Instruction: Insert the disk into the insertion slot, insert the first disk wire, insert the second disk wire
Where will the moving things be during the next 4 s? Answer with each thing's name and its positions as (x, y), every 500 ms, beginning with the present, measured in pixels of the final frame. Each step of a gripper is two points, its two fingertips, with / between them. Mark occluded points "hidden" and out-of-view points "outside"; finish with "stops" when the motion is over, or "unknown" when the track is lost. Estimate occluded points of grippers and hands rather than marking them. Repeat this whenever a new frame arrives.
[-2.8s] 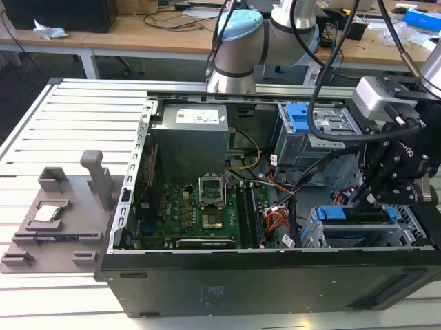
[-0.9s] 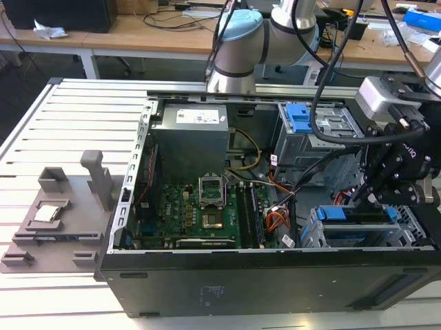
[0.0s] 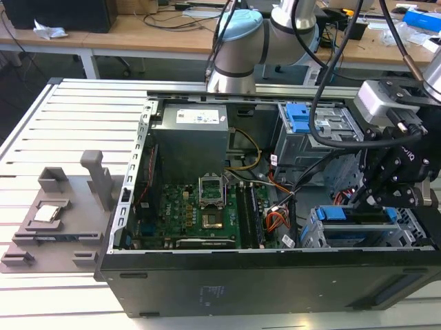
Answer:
gripper: (361, 202)/(362, 205) (361, 204)/(362, 207) (361, 205)/(362, 208) (362, 200)/(366, 208) (361, 198)/(364, 205) (359, 203)/(360, 203) (358, 204)/(358, 205) (366, 194)/(366, 194) (366, 194)/(366, 194)

